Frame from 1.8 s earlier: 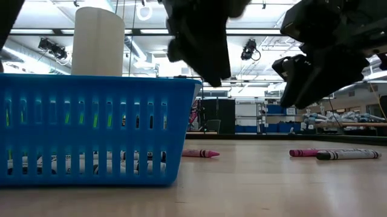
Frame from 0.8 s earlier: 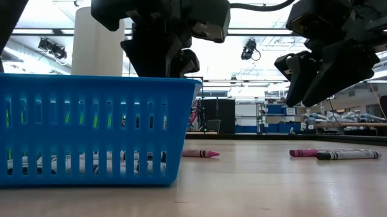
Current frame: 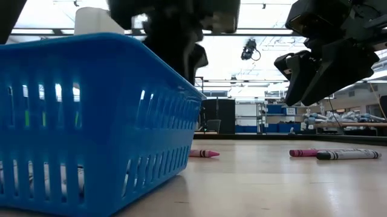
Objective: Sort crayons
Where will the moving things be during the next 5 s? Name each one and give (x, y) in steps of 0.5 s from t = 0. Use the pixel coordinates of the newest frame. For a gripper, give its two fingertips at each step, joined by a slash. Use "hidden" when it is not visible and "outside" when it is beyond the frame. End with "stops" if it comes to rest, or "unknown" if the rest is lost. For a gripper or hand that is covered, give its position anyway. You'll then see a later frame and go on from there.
pink crayon: (190, 153) (190, 153) (190, 153) (192, 149) (204, 129) (215, 109) (227, 94) (234, 92) (244, 89) (280, 72) (309, 52)
robot's left gripper: (189, 109)/(183, 107) (175, 151)/(170, 156) (168, 156)/(165, 158) (166, 157)/(166, 157) (186, 130)/(186, 130) (199, 98)/(199, 98) (212, 97)/(212, 97) (223, 95)/(224, 95) (225, 97)/(226, 97) (281, 74)/(284, 73) (300, 59)/(303, 58)
robot's right gripper: (302, 103)/(288, 104) (301, 102)/(287, 103) (302, 101)/(288, 103) (303, 101)/(288, 103) (300, 102)/(286, 102) (301, 77)/(289, 78) (305, 53)/(295, 55) (305, 47)/(295, 49) (318, 24)/(304, 27) (320, 43)/(308, 43) (318, 14)/(307, 17)

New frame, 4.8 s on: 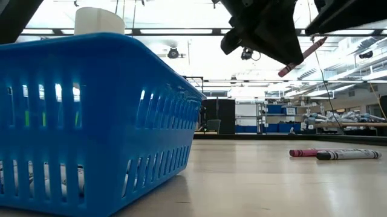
pink crayon: (302, 57) (320, 45) (337, 34) (355, 23) (347, 16) (340, 9) (332, 2) hidden hidden hidden hidden
robot's left gripper: (297, 62)/(300, 61) (325, 43)/(329, 40) (367, 29)/(373, 25) (350, 27)/(355, 26) outside outside outside outside outside outside outside
robot's right gripper: (319, 34)/(307, 35) (315, 14)/(307, 18) (310, 18)/(305, 21) (323, 13)/(314, 19) outside outside outside outside outside outside outside

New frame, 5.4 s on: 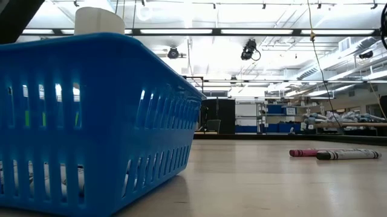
white-wrapped crayon: (339, 151) (339, 151) (339, 151) (339, 151) (339, 151) (339, 151) (339, 151) (339, 151) (339, 151) (339, 151) (328, 150)
robot's left gripper: outside outside outside outside (314, 45)/(335, 33) (307, 77)/(329, 69) (315, 108)/(337, 104) (309, 118)/(329, 118) (287, 146)/(304, 152) (291, 152)/(301, 156) (295, 156)/(297, 157)

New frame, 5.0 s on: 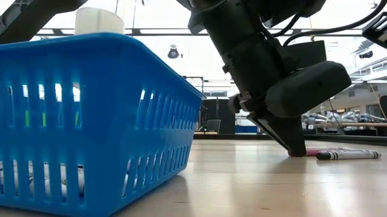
dark pink crayon: (318, 152) (294, 121) (263, 84) (228, 65) (172, 57) (96, 16) (29, 6) hidden hidden hidden hidden
white-wrapped crayon: (328, 150) (312, 148) stops
robot's left gripper: (295, 156)/(297, 157) (274, 119)/(275, 119) (236, 81)/(237, 80) (204, 56)/(205, 55) (137, 50)/(136, 47) outside outside outside outside outside outside
robot's right gripper: outside (386, 51)/(374, 56) (348, 92)/(341, 93) (330, 91)/(324, 92) (330, 91)/(324, 92) (329, 90)/(323, 91) (314, 81)/(309, 82) (306, 83)/(301, 84) (306, 80)/(300, 81) (305, 79)/(299, 80) (303, 77)/(297, 78)

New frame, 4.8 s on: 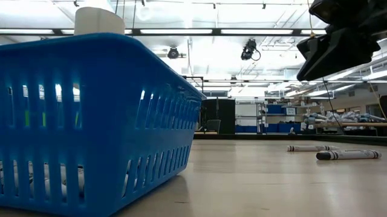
white-wrapped crayon: (313, 148) (313, 148) (313, 148) (313, 148) (313, 148) (313, 148) (313, 148) (311, 147) (309, 146) (301, 139) (294, 111)
robot's left gripper: outside outside outside outside outside (12, 65)/outside (153, 80)/(159, 79) (243, 61)/(259, 57) (240, 79)/(253, 80) (231, 102)/(245, 103) (246, 96)/(261, 98)
robot's right gripper: (305, 79)/(299, 80) (303, 77)/(297, 77) (315, 86)/(307, 88) (314, 108)/(308, 109) (318, 128)/(308, 128) (317, 133)/(308, 133) (316, 152)/(307, 150) (317, 155)/(313, 154) (314, 153)/(313, 153) (301, 142)/(300, 142) (291, 112)/(289, 112)

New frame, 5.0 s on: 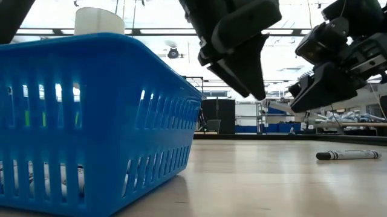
white-wrapped crayon: (294, 111) (287, 94) (284, 86) (284, 86) (284, 86) (276, 84) (248, 41) (140, 15) hidden hidden hidden
robot's left gripper: (246, 96)/(261, 98) (264, 91)/(280, 88) (269, 89)/(281, 86) (274, 87)/(284, 84) (274, 88)/(284, 85) (275, 89)/(276, 89) (239, 64)/(241, 62) (116, 14)/(114, 9) (50, 35)/(44, 31) (53, 80)/(27, 76) (114, 46)/(100, 26)
robot's right gripper: (291, 112)/(289, 112) (288, 95)/(286, 95) (281, 86)/(280, 87) (282, 86)/(281, 87) (282, 86)/(280, 87) (282, 87)/(280, 88) (286, 77)/(276, 84) stops

